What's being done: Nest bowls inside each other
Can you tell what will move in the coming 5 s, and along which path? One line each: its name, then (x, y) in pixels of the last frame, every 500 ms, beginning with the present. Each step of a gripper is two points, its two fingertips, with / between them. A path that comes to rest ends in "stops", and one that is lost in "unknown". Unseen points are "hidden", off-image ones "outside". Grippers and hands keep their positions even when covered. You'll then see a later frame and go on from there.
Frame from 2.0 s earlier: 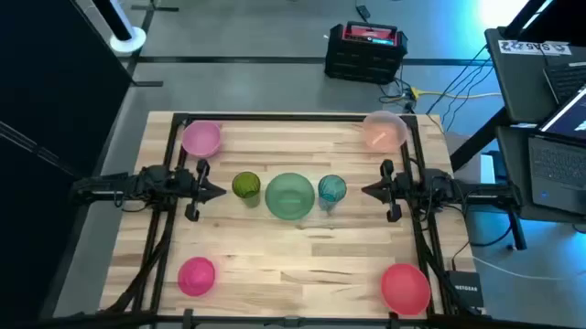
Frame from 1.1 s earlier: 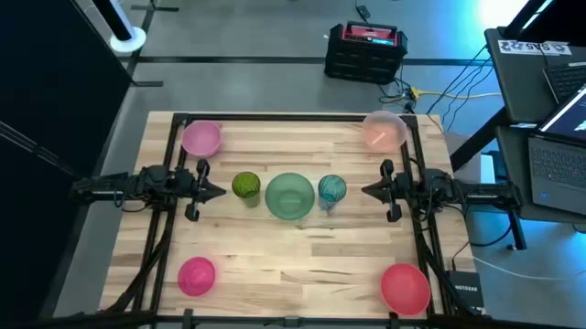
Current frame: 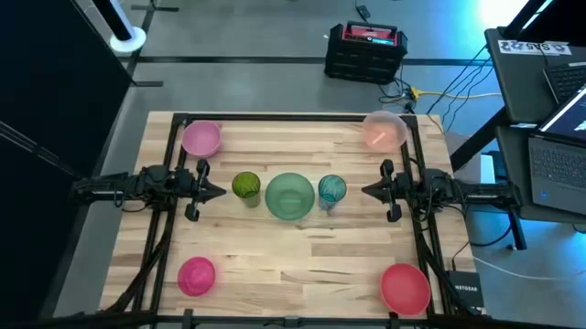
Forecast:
green plastic cup: (246, 188) (246, 188) (246, 188) (246, 188) (246, 188) (246, 188) (246, 188) (246, 188) (248, 189) (263, 180) (300, 164)
robot's left gripper: (226, 193)/(226, 193) (226, 193)/(226, 193) (226, 192)/(226, 192) (227, 186)/(226, 186) (226, 171)/(225, 175) (243, 161)/(244, 167) (245, 173)/(246, 179) (249, 170)/(250, 175) (249, 170)/(250, 175) (258, 171)/(258, 172) (293, 155)/(293, 156)

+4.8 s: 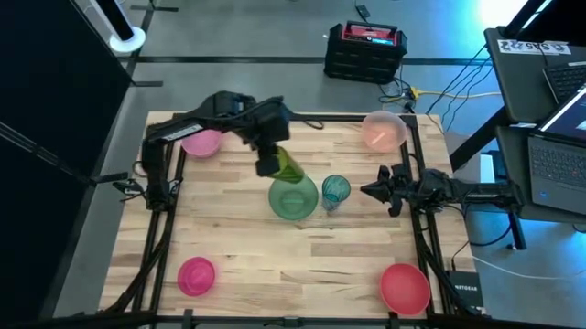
green plastic cup: (286, 165) (322, 161) (327, 175) (326, 178) (325, 180) (324, 184) (330, 189) (336, 191) stops
robot's left gripper: (280, 162)/(280, 162) (312, 146)/(312, 146) (317, 158)/(317, 158) (319, 163)/(319, 163) (318, 164)/(318, 164) (320, 168)/(320, 169) (311, 160)/(311, 167) (279, 162)/(279, 170) (281, 163)/(281, 170) (280, 158)/(280, 165) (271, 143)/(271, 149)
robot's right gripper: (360, 190)/(360, 190) (357, 192)/(357, 192) (357, 192)/(357, 192) (357, 192)/(357, 192) (357, 192)/(357, 192) (357, 192)/(357, 192) (357, 192)/(357, 192) (357, 192)/(357, 192) (366, 162)/(366, 162) (372, 134)/(372, 134) (364, 138)/(369, 135)

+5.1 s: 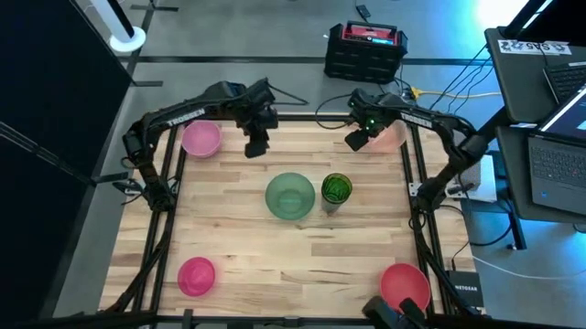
translucent pale pink bowl: (384, 132) (384, 132) (368, 113) (312, 128) (285, 163) (285, 177) (289, 186) stops
robot's left gripper: (269, 139)/(269, 146) (262, 130)/(263, 136) (261, 126)/(261, 133) (255, 122)/(257, 128) (253, 122)/(255, 128) (252, 121)/(253, 128) (251, 122)/(252, 129) (251, 122)/(252, 129) (250, 123)/(252, 129) (251, 124)/(253, 130) (251, 148)/(253, 155)
robot's right gripper: (364, 139)/(370, 135) (363, 144)/(368, 140) (348, 126)/(348, 125) (304, 149)/(304, 149) (286, 188)/(286, 188) (286, 207)/(286, 207) (282, 209)/(283, 203) (272, 204)/(273, 192) (272, 209)/(272, 198) (278, 177)/(278, 165) (364, 159)/(369, 147)

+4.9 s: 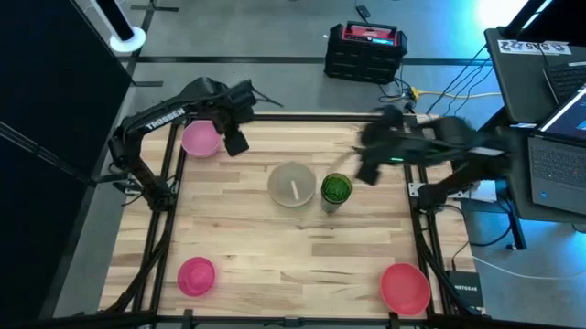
light pink bowl: (201, 138) (201, 138) (201, 138) (201, 138) (204, 137) hidden (290, 153) (297, 155) (298, 155) (296, 166) (292, 176)
robot's left gripper: (251, 142)/(253, 149) (257, 168)/(258, 176) (232, 142)/(236, 147) (214, 142)/(219, 146) (218, 147)/(220, 149) (244, 146)/(244, 146) (282, 166)/(282, 166) (302, 178)/(302, 178) (302, 181)/(302, 181) (297, 191)/(297, 191) (290, 194)/(290, 195)
robot's right gripper: (346, 162)/(351, 149) (389, 186)/(391, 174) (384, 193)/(386, 181) (381, 188)/(384, 177) (381, 186)/(384, 175) (384, 179)/(387, 168) (383, 183)/(387, 173) (382, 188)/(385, 177) stops

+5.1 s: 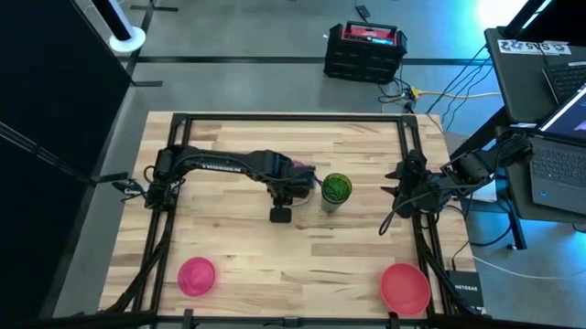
coral red bowl: (405, 289) (405, 289) (405, 289) (405, 289) (405, 289) (368, 278) (320, 223) (291, 178) (291, 173) (291, 180) (291, 181)
robot's left gripper: (289, 195)/(289, 196) (287, 190)/(287, 197) (273, 196)/(272, 204) (260, 200)/(258, 209) (258, 199)/(257, 208) (258, 198)/(257, 207) (253, 191)/(251, 200) (244, 178)/(244, 185) (243, 178)/(244, 185) (243, 178)/(244, 185) (229, 193)/(229, 200)
robot's right gripper: (382, 188)/(385, 178) (382, 191)/(385, 181) (390, 245)/(387, 234) (393, 272)/(390, 261) (394, 269)/(393, 265) (371, 267)/(371, 267) (309, 198)/(309, 198) (295, 148)/(295, 148) (294, 159)/(294, 159) (293, 168)/(294, 162) (288, 159)/(288, 146)

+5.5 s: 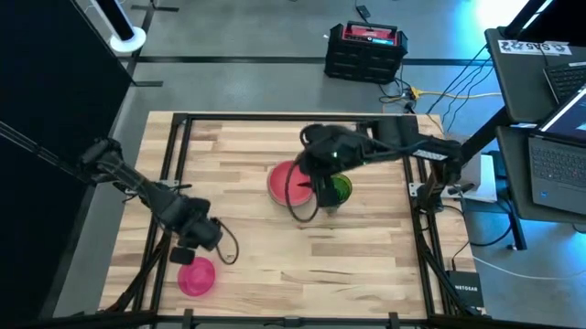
magenta bowl: (196, 276) (196, 276) (196, 276) (199, 275) (203, 274) (231, 245) (264, 209) (289, 181) stops
robot's left gripper: (198, 235)/(196, 242) (199, 252)/(197, 258) (204, 258)/(202, 264) (203, 259)/(203, 260) (207, 258)/(207, 258) (257, 192)/(257, 192) (283, 154)/(283, 154) (281, 169)/(281, 170) (279, 171)/(281, 176) (286, 161)/(286, 162) (264, 152)/(264, 152)
robot's right gripper: (299, 185)/(297, 167) (299, 191)/(298, 172) (297, 192)/(297, 173) (298, 194)/(298, 176) (302, 195)/(302, 176) (325, 211)/(326, 193) (327, 226)/(331, 209) (324, 227)/(329, 211) (324, 227)/(329, 211) (325, 222)/(326, 216) (334, 207)/(334, 207)

